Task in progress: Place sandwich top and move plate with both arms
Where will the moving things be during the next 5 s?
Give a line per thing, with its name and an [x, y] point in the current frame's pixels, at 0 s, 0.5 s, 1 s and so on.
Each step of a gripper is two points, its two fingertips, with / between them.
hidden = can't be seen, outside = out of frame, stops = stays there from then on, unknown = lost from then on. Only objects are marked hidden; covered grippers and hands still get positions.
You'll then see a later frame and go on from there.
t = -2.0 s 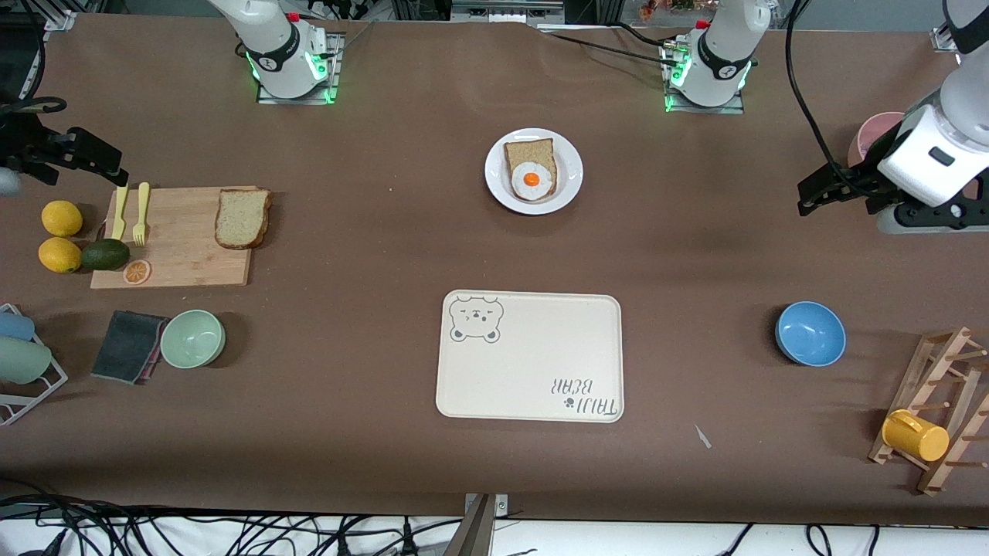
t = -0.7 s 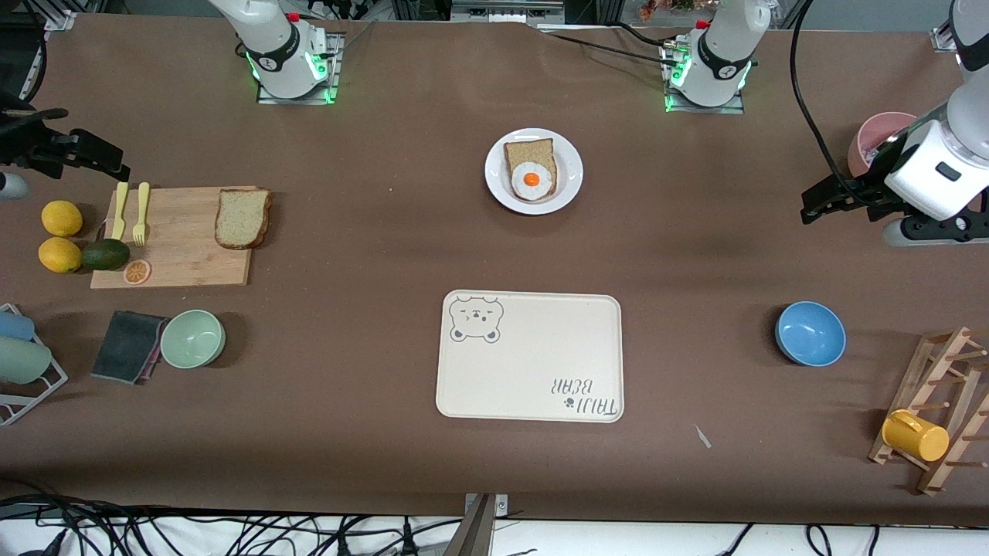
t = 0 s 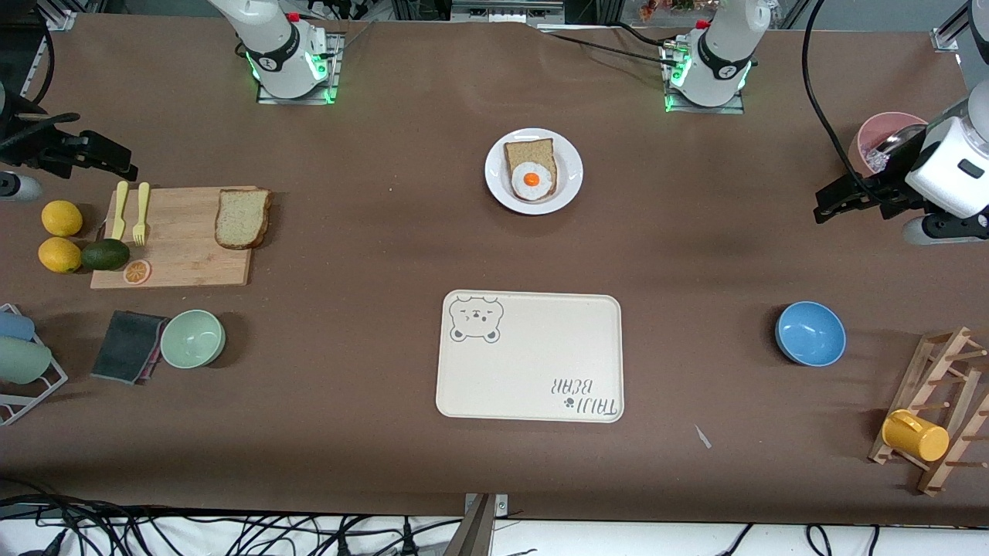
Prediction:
robot's left gripper: [818, 216]/[879, 213] [816, 215]/[877, 212] [811, 217]/[871, 214] [802, 225]/[860, 222] [798, 229]/[856, 226] stops
robot's right gripper: [73, 173]/[134, 175] [112, 183]/[172, 181] [174, 205]/[230, 205] [221, 209]/[270, 213] [230, 201]/[275, 205] [230, 204]/[272, 204] [230, 206]/[268, 206] [228, 209]/[267, 210] [231, 209]/[265, 210] [234, 210]/[268, 211] [242, 212]/[255, 212]

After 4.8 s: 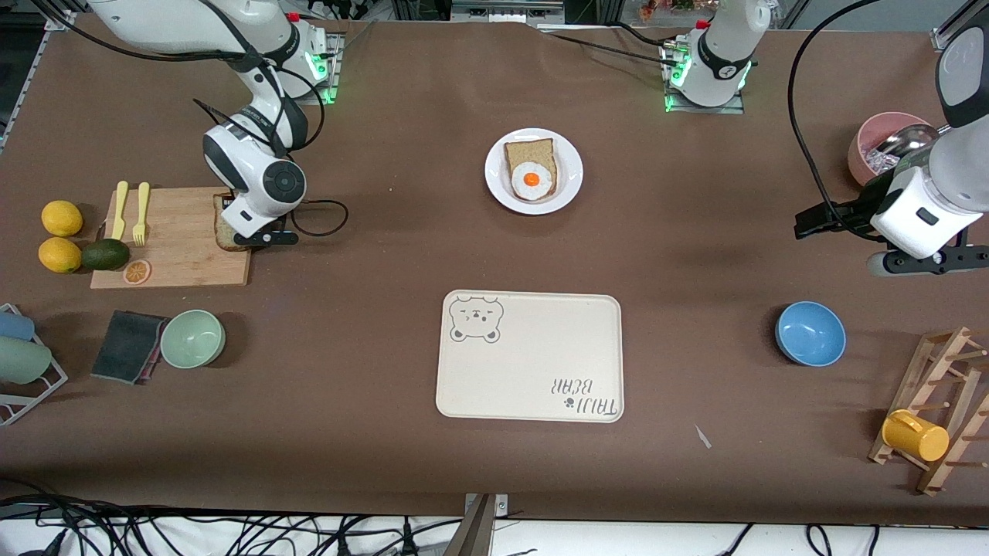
plain bread slice: [243, 219] [240, 228] [283, 230] [369, 205] [435, 185] [478, 173] [508, 164] [521, 169] [526, 173] stops
robot's left gripper: [798, 232]/[854, 228] [799, 232]/[856, 229] [800, 232]/[856, 229] [799, 233]/[855, 229] [794, 237]/[850, 233] [792, 239]/[847, 235] [790, 240]/[845, 236] [789, 240]/[844, 237] [786, 243]/[841, 240] [786, 244]/[841, 240] [770, 243]/[825, 242]
robot's right gripper: [240, 211]/[260, 212] [236, 216]/[243, 216] [269, 210]/[275, 210] [364, 185]/[370, 184] [439, 165]/[445, 165] [483, 155]/[489, 156] [514, 141]/[519, 142] [526, 152]/[531, 153] [523, 153]/[539, 155] [521, 142]/[557, 149] [477, 160]/[524, 168]

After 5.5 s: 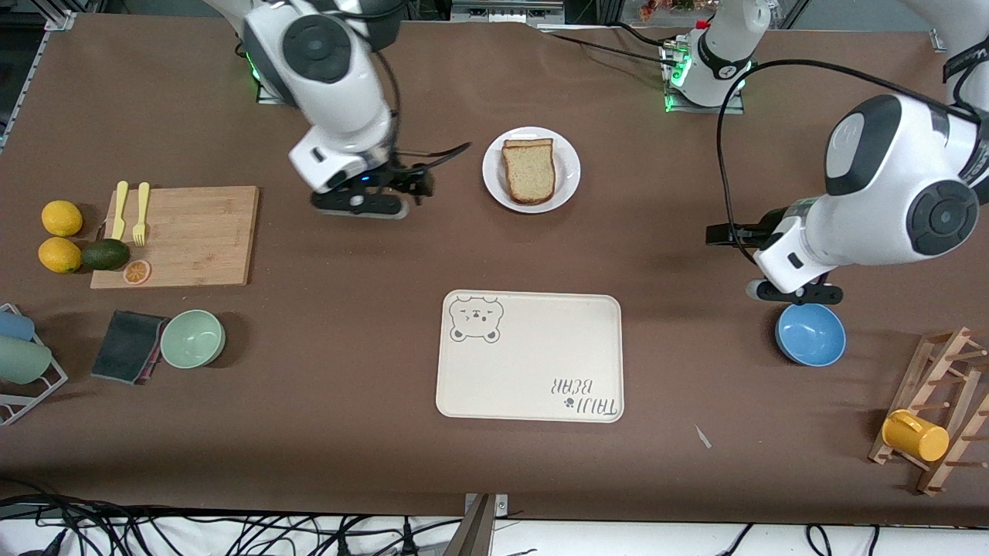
robot's left gripper: [707, 238]/[755, 242] [661, 239]/[702, 248] [651, 227]/[687, 246] [626, 222]/[655, 243] [596, 223]/[616, 243] [576, 195]/[590, 219] [570, 183]/[585, 207] stops
robot's right gripper: [362, 197]/[414, 202] [256, 221]/[305, 230] [143, 206]/[195, 216] [100, 194]/[159, 204] [88, 197]/[149, 200] [98, 197]/[158, 198] [112, 197]/[173, 196] stops

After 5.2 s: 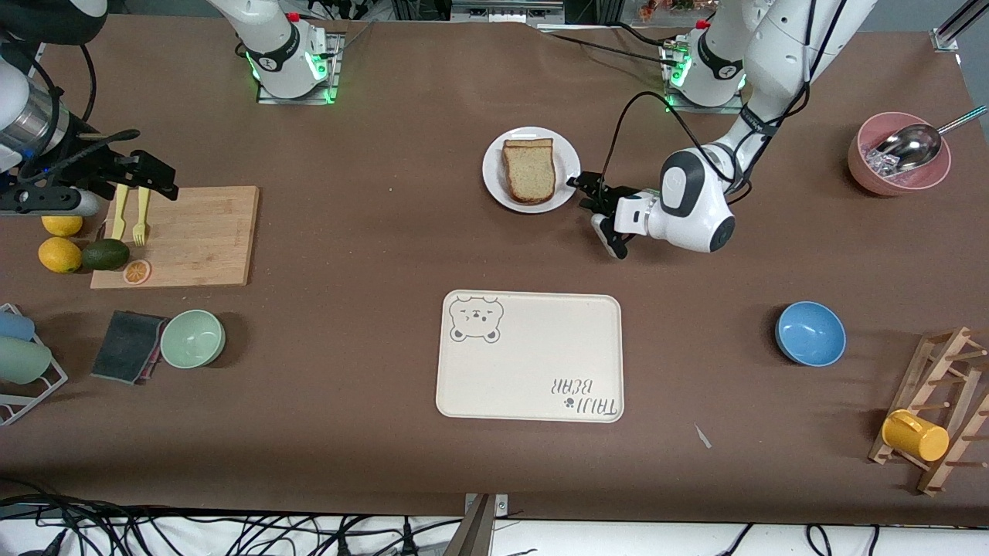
plain bread slice: [529, 173] [528, 173] [525, 171] [522, 172] [511, 180] [505, 209] [504, 278] [531, 337] [526, 351] [521, 365] [521, 366]
white plate: [532, 170] [531, 170] [528, 168] [525, 168] [515, 176] [508, 206] [504, 273] [529, 332] [526, 345] [521, 357] [521, 358]
bread slice with fried egg: [529, 168] [528, 168] [525, 166] [522, 167] [511, 175] [504, 202] [499, 269] [525, 328] [520, 341] [515, 354] [515, 355]
robot's left gripper: [568, 181]/[580, 201] [553, 181]/[561, 193] [556, 186]/[559, 191] [556, 186]/[557, 187] [548, 190]/[549, 191] [546, 221]/[547, 223] [548, 280]/[549, 281] [573, 332]/[574, 332] [564, 354]/[565, 355] [561, 356]/[572, 362] [576, 355]/[599, 366]
robot's right gripper: [115, 194]/[173, 195] [115, 193]/[173, 194] [106, 189]/[164, 190] [102, 189]/[160, 190] [92, 189]/[151, 189] [84, 189]/[143, 189] [75, 185]/[135, 185] [74, 182]/[134, 182] [74, 182]/[135, 181] [77, 182]/[138, 182] [83, 184]/[144, 183]

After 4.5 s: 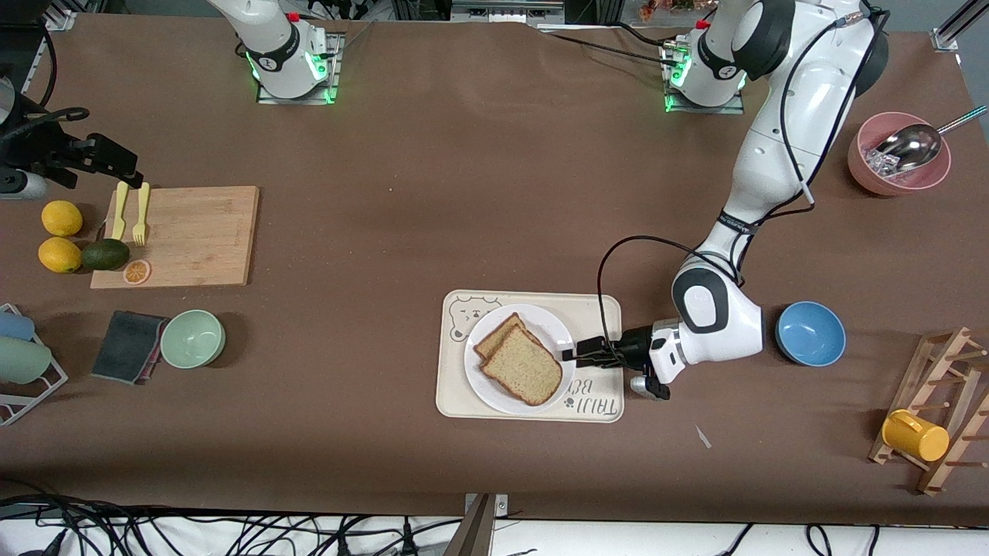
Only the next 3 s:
robot's left gripper: [562, 356]/[574, 362] [577, 354]/[602, 366] [617, 336]/[652, 348] [651, 302]/[695, 311] [732, 265]/[789, 273] [798, 216]/[859, 217] [796, 189]/[859, 191]

